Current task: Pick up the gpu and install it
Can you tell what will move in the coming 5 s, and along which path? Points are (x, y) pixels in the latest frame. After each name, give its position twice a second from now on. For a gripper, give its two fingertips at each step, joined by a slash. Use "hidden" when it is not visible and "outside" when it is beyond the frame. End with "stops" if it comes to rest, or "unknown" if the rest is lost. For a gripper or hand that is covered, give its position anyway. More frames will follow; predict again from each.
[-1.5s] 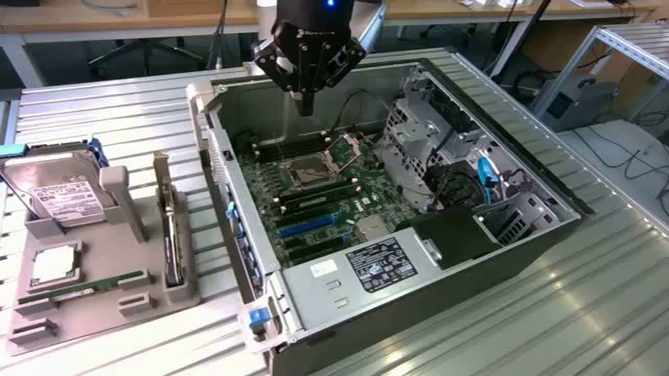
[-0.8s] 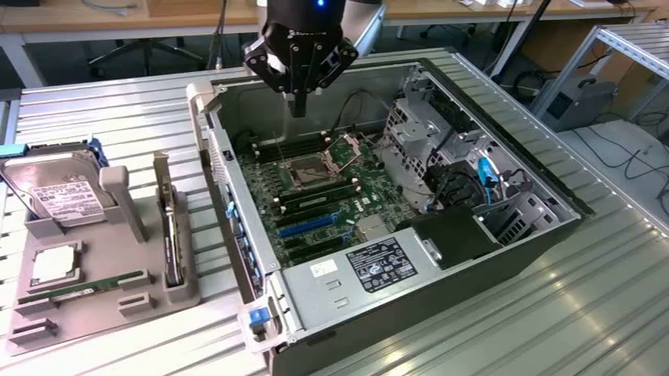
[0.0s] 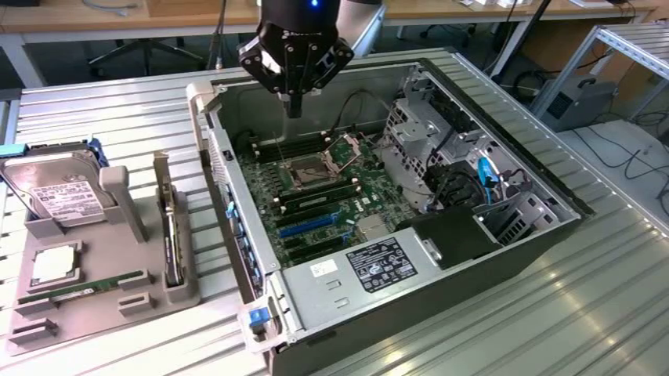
gripper: (293, 113)/(292, 113) (288, 114)/(287, 114) (284, 114)/(284, 114) (281, 115)/(281, 115) (278, 115)/(278, 115) (276, 116)/(276, 116) (274, 116)/(273, 116) (272, 116)/(271, 116) (269, 117)/(269, 117) stops

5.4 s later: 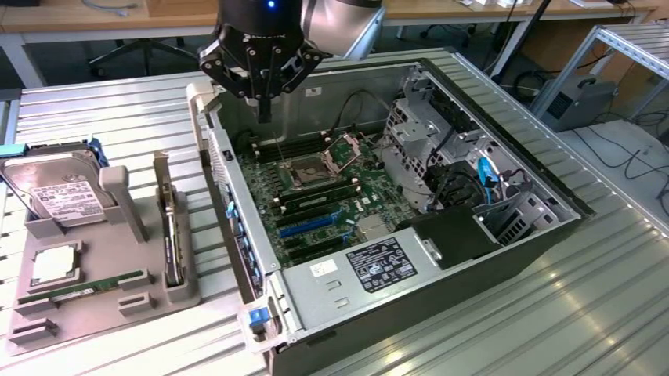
gripper: (263, 118)/(263, 118) (262, 118)/(261, 118) (260, 118)/(259, 118) (257, 119)/(256, 119) (254, 119)/(253, 119) (251, 120)/(250, 120) (249, 120)/(248, 120) (246, 121)/(246, 121) (244, 121)/(244, 121) stops

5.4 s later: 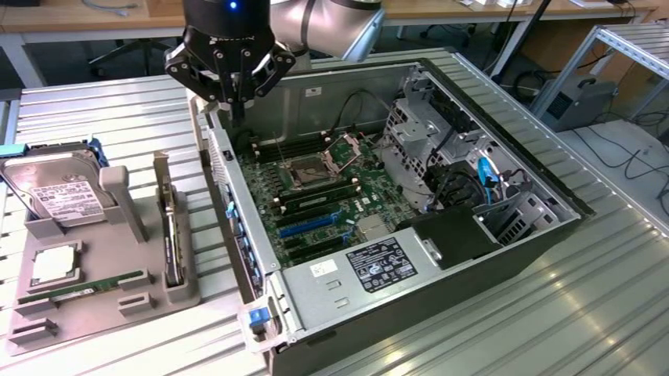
gripper: (238, 122)/(238, 122) (236, 122)/(236, 122) (234, 123)/(233, 123) (232, 123)/(231, 123) (227, 124)/(227, 124) (226, 124)/(225, 124) (224, 124)/(224, 124) (223, 125)/(222, 125) (221, 125)/(220, 125) stops

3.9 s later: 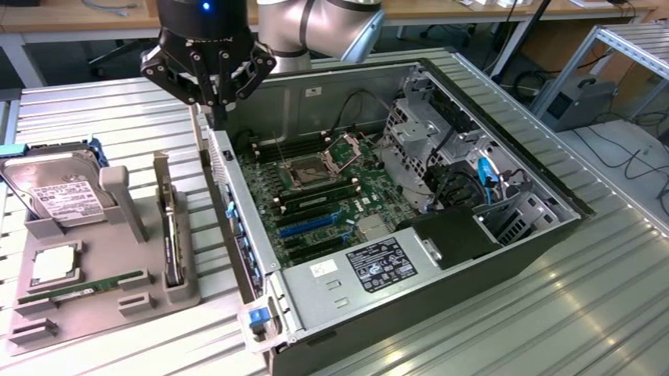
gripper: (221, 125)/(220, 125) (219, 125)/(218, 125) (217, 125)/(216, 125) (215, 126)/(214, 126) (212, 126)/(212, 126) (210, 127)/(210, 127) (208, 127)/(207, 127) (205, 127)/(205, 127) (203, 128)/(203, 128) stops

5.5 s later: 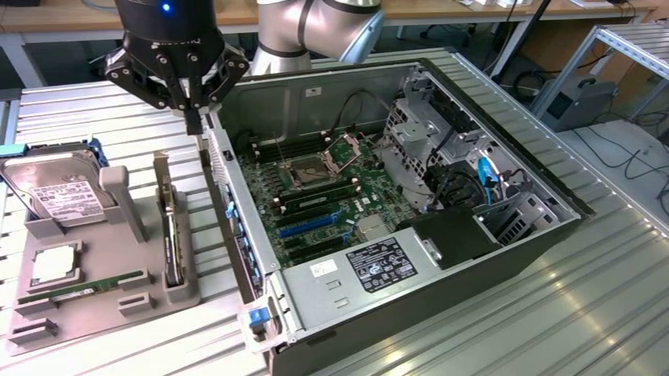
gripper: (196, 129)/(195, 129) (193, 129)/(192, 130) (190, 130)/(189, 130) (187, 130)/(187, 130) (185, 131)/(184, 131) (183, 131)/(182, 131) (180, 132)/(180, 132) (179, 132)/(178, 132) stops

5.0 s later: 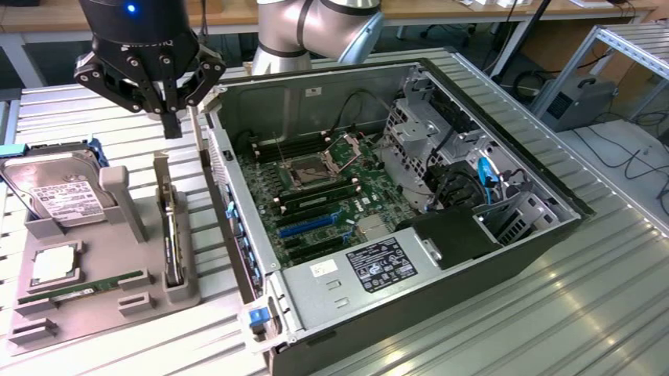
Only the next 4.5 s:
gripper: (174, 133)/(174, 133) (171, 133)/(171, 133) (168, 134)/(167, 134) (166, 134)/(165, 134) (164, 134)/(163, 135) (162, 135)/(161, 135) (159, 135)/(159, 135) (157, 136)/(156, 136) stops

